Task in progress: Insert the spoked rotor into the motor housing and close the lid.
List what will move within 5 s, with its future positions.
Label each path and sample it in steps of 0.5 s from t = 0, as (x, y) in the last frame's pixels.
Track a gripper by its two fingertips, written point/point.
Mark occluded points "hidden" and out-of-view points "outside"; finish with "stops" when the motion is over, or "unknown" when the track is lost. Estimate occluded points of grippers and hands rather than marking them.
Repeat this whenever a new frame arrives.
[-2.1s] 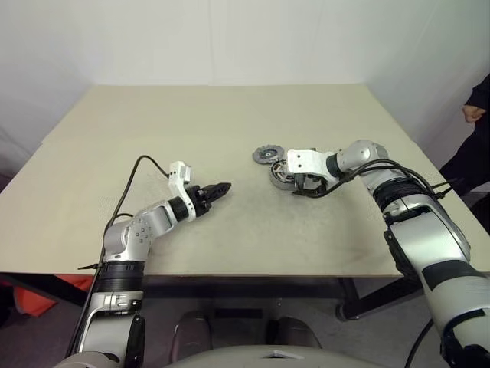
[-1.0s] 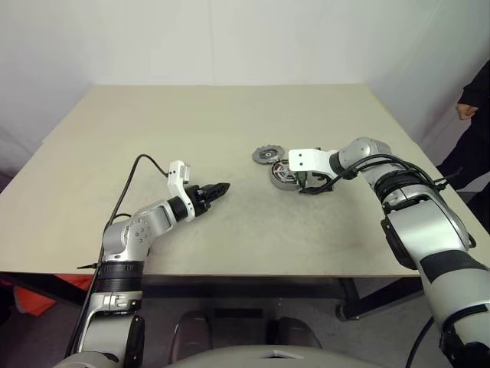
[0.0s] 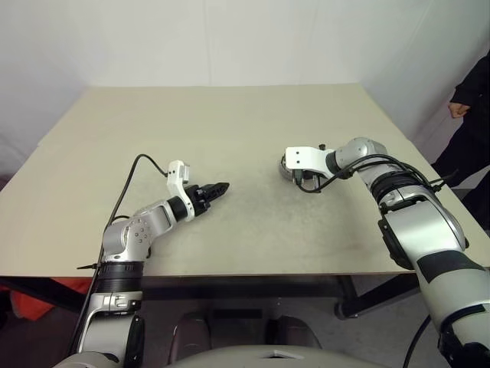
round motor housing with spoked rotor: (296, 167) (295, 167) (293, 167) (286, 169) (263, 180) (252, 194) stops
right gripper: (293, 176)/(293, 167) (293, 176)/(293, 167) (291, 175)/(291, 167) (286, 176)/(287, 168) (268, 186)/(270, 178) (258, 203)/(258, 191) (256, 221)/(252, 192) (266, 219)/(257, 190) (276, 218)/(262, 188) (283, 219)/(264, 187) (280, 218)/(262, 188)

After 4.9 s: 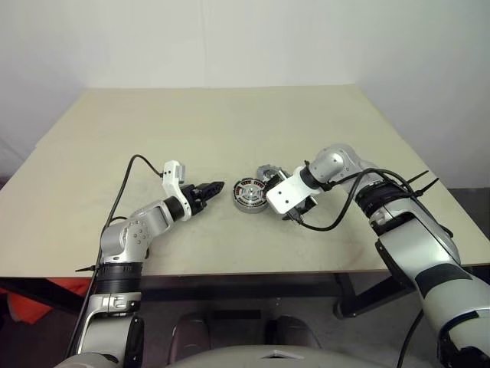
round motor housing with spoked rotor: (250, 195) (247, 195) (247, 195) (249, 191) (251, 186) (249, 186) (243, 188) (238, 190) (241, 190) stops
round grey lid: (272, 175) (268, 175) (268, 175) hidden hidden hidden hidden (279, 195) stops
left gripper: (224, 182)/(221, 182) (225, 182)/(222, 182) (225, 182)/(222, 182) (225, 183)/(222, 182) (225, 183)/(222, 182) (225, 183)/(222, 182) (225, 183)/(222, 182) (224, 182)/(221, 182) (226, 181)/(220, 179) (229, 180)/(218, 176) (232, 195)/(223, 189)
right gripper: (281, 219)/(263, 188) (278, 218)/(260, 187) (272, 205)/(263, 189) (268, 201)/(261, 189) (265, 196)/(260, 189) (260, 196)/(257, 188) (254, 199)/(252, 189) (247, 201)/(247, 190) (263, 197)/(262, 182) (289, 201)/(292, 203) (284, 204)/(287, 205)

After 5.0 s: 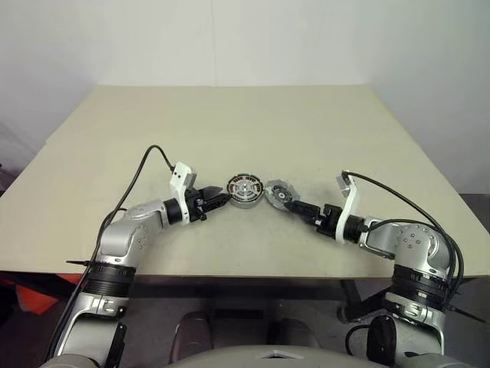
round grey lid: (281, 195) (277, 191) (280, 187) (243, 189) stops
left gripper: (232, 195)/(223, 189) (231, 195)/(222, 189) (229, 195)/(220, 189) (229, 194)/(219, 188) (225, 194)/(215, 188) (224, 193)/(214, 187) (222, 193)/(212, 187) (220, 193)/(209, 187) (218, 192)/(207, 187) stops
right gripper: (284, 204)/(287, 205) (270, 186)/(278, 195) (263, 178)/(272, 189) (239, 181)/(249, 189) (230, 195)/(247, 175) (228, 199)/(240, 175) (230, 195)/(243, 174) (230, 194)/(243, 175) (230, 193)/(242, 175) (230, 188)/(243, 173) (230, 189)/(243, 172)

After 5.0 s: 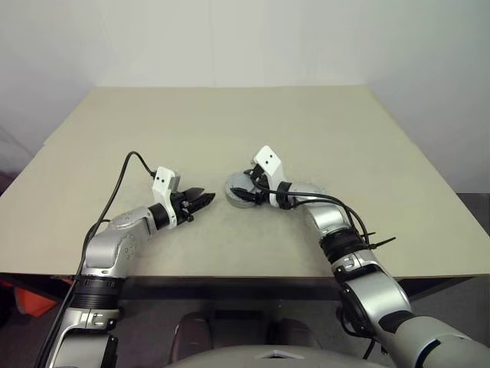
round motor housing with spoked rotor: (243, 191) (244, 191) (246, 191) (247, 192) (247, 192) (247, 192) (247, 193) (248, 194) (246, 194) (240, 192) (231, 190)
round grey lid: (243, 187) (244, 187) (246, 188) (247, 188) (247, 188) (247, 188) (248, 188) (248, 188) (246, 188) (240, 187) (231, 185)
left gripper: (215, 194)/(204, 189) (216, 192)/(205, 188) (216, 191)/(206, 186) (221, 182)/(211, 180) (232, 181)/(225, 181) (236, 181)/(231, 182) (237, 181)/(232, 184) (238, 181)/(232, 186) (236, 180)/(231, 187) (230, 179)/(227, 190) (224, 175)/(221, 187)
right gripper: (230, 189)/(243, 172) (232, 189)/(244, 172) (233, 190)/(246, 173) (234, 191)/(246, 173) (234, 190)/(246, 173) (238, 191)/(249, 177) (250, 192)/(257, 185) (262, 194)/(265, 194) (255, 190)/(262, 197) (240, 180)/(255, 198) (232, 180)/(247, 196)

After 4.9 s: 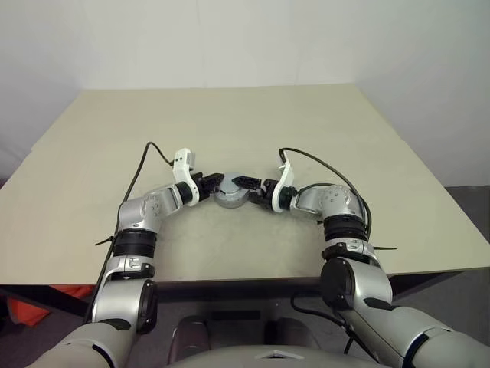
round motor housing with spoked rotor: (231, 191) (229, 189) (229, 186) (230, 186) (226, 180) (223, 174) (223, 163) (219, 152) (216, 145) (215, 148) (215, 149)
round grey lid: (231, 186) (229, 183) (229, 181) (230, 179) (226, 174) (223, 168) (222, 157) (218, 146) (216, 139) stops
left gripper: (224, 176)/(221, 188) (221, 174)/(219, 186) (221, 173)/(218, 185) (220, 172)/(218, 184) (215, 167)/(214, 178) (210, 163)/(211, 172) (201, 162)/(198, 168) (193, 149)/(193, 163) (193, 139)/(195, 158) (203, 127)/(205, 153) (214, 135)/(213, 156)
right gripper: (231, 180)/(247, 197) (234, 179)/(244, 190) (236, 175)/(245, 188) (236, 173)/(245, 186) (234, 167)/(242, 180) (231, 161)/(238, 175) (233, 151)/(238, 166) (230, 140)/(235, 157) (227, 133)/(233, 151) stops

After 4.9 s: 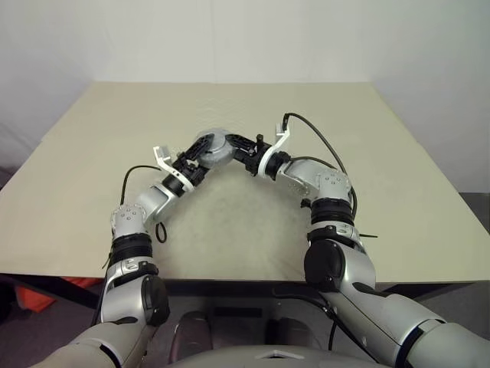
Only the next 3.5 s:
round motor housing with spoked rotor: (215, 149) (214, 149) (170, 161) (152, 171) (148, 175) stops
round grey lid: (215, 143) (213, 143) (170, 155) (152, 165) (147, 170) stops
left gripper: (214, 134)/(213, 156) (214, 137)/(212, 156) (169, 149)/(169, 168) (149, 155)/(150, 174) (120, 157)/(122, 178) (119, 163)/(119, 178) (186, 173)/(173, 169) (227, 180)/(206, 165)
right gripper: (225, 136)/(231, 153) (224, 134)/(230, 152) (241, 123)/(249, 142) (243, 121)/(251, 141) (235, 128)/(244, 146) (238, 137)/(249, 148) (262, 152)/(277, 149) (276, 167)/(293, 153)

